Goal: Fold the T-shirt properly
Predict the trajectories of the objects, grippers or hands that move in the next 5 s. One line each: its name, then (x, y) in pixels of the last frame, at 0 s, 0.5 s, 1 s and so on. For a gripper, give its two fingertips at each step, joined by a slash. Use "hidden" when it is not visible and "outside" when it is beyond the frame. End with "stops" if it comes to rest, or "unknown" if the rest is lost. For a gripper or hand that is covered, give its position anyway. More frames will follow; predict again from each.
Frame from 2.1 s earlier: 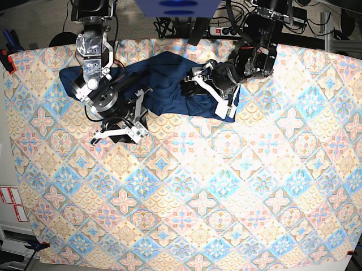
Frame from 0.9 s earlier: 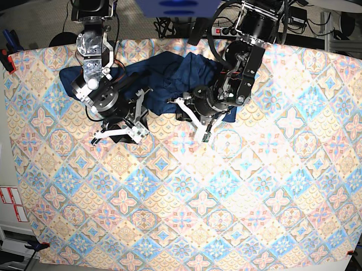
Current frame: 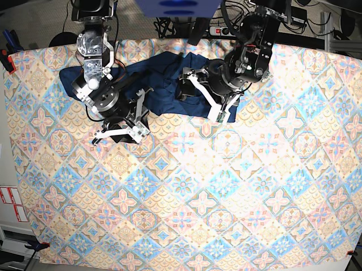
navy blue T-shirt: (157, 87) (157, 87) (157, 87) (157, 87) (157, 87) (157, 87) (157, 87) (157, 87) (158, 87) (162, 87) (164, 89)
robot's left gripper: (199, 100)/(175, 95) (190, 101)/(177, 99) (183, 128)/(180, 128) (213, 114)/(210, 113) (259, 100)/(240, 103) (246, 88)/(227, 90) (244, 89)/(225, 90) stops
robot's right gripper: (141, 129)/(132, 136) (141, 130)/(132, 137) (141, 130)/(132, 137) (118, 129)/(110, 136) (83, 122)/(74, 127) (72, 99)/(59, 104) (83, 82)/(67, 87) (89, 86)/(74, 89) (92, 86)/(78, 88) (111, 80)/(99, 84) (107, 85)/(106, 85)

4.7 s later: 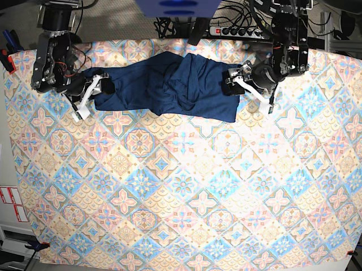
navy blue T-shirt: (164, 87) (164, 91) (151, 101) (147, 106) (162, 102) (168, 99) (168, 98) stops
robot's left gripper: (243, 88)/(224, 90) (242, 88)/(223, 90) (216, 100)/(198, 102) (227, 95)/(209, 98) (235, 91)/(217, 95) (247, 93)/(230, 98) (248, 94)/(230, 99) (247, 93)/(229, 98) (227, 121)/(207, 121) (207, 114)/(187, 111) (200, 105)/(180, 101)
robot's right gripper: (113, 80)/(102, 84) (105, 94)/(103, 94) (87, 126)/(86, 126) (89, 124)/(87, 125) (132, 124)/(131, 125) (171, 105)/(170, 106) (186, 92)/(179, 101) (145, 120)/(136, 128) (152, 120)/(145, 126) (149, 120)/(142, 126) (149, 121)/(142, 126)

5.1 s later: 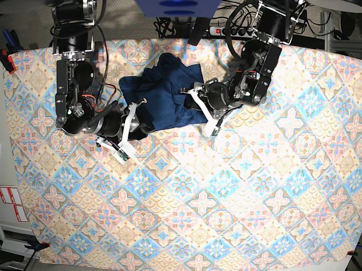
robot's left gripper: (196, 105)/(181, 101) (192, 111)/(186, 110) (201, 121)/(195, 119) (205, 102)/(181, 94) (196, 105)/(188, 103) (191, 113)/(185, 111) (213, 125)/(206, 124) (209, 119)/(198, 117) (186, 86)/(172, 81) (199, 84)/(185, 76) (210, 88)/(195, 81)
robot's right gripper: (149, 121)/(142, 126) (149, 120)/(142, 126) (149, 120)/(142, 126) (149, 119)/(142, 125) (149, 120)/(143, 125) (149, 120)/(143, 125) (149, 120)/(143, 125) (149, 120)/(142, 125) (148, 120)/(141, 125) (145, 119)/(139, 125) (131, 125)/(125, 131)

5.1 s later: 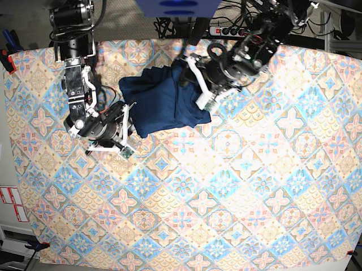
navy blue T-shirt: (166, 98) (166, 99) (174, 100) (176, 104) (182, 104) (181, 104) (180, 104) (176, 101) (173, 100) stops
robot's left gripper: (196, 89)/(181, 81) (170, 76)/(163, 72) (202, 81)/(195, 76) (215, 112)/(208, 106) (257, 106)/(249, 104) (217, 88)/(209, 84) (225, 93)/(217, 90) (226, 129)/(219, 126) (202, 143)/(195, 139) (282, 120)/(274, 121) (284, 105)/(275, 107)
robot's right gripper: (127, 126)/(121, 131) (132, 133)/(131, 133) (128, 118)/(128, 118) (109, 98)/(108, 99) (110, 123)/(110, 124) (131, 137)/(130, 138) (148, 117)/(147, 118) (129, 93)/(129, 93) (128, 99)/(128, 99) (194, 102)/(194, 103) (206, 111)/(206, 112)

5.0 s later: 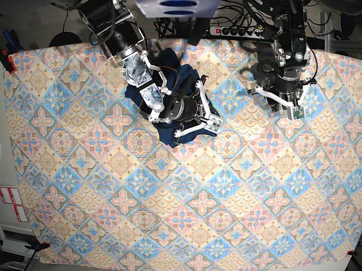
navy blue T-shirt: (173, 100) (173, 100) (174, 100) (175, 100) (175, 100) (175, 100) (175, 100) (175, 100) (175, 100) (175, 100) (152, 111)
robot's left gripper: (284, 105)/(275, 107) (282, 108)/(274, 110) (282, 110)/(274, 112) (282, 110)/(273, 112) (282, 110)/(274, 112) (282, 110)/(273, 111) (282, 110)/(273, 112) (281, 109)/(273, 111) (287, 114)/(282, 116) (305, 105)/(305, 105) (304, 105)/(304, 105)
robot's right gripper: (206, 111)/(206, 112) (205, 98)/(204, 99) (185, 129)/(184, 130) (206, 103)/(206, 104) (198, 128)/(198, 129) (186, 127)/(185, 127) (156, 149)/(155, 150) (146, 147)/(145, 147) (209, 110)/(208, 111) (211, 91)/(211, 92) (178, 123)/(177, 123)

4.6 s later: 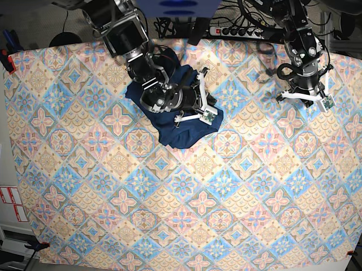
navy blue T-shirt: (175, 100) (148, 112) (126, 123) (126, 123) (127, 122) (135, 122) (142, 121) (140, 125) (123, 135) (119, 138) (119, 139)
robot's right gripper: (209, 94)/(209, 95) (170, 127)/(170, 128) (145, 141)/(145, 141) (150, 137)/(149, 137) (116, 139)/(116, 140) (137, 116)/(136, 117) (146, 117)/(146, 117) (142, 123)/(141, 123) (111, 141)/(110, 141) (102, 145)/(102, 145) (115, 119)/(115, 119)

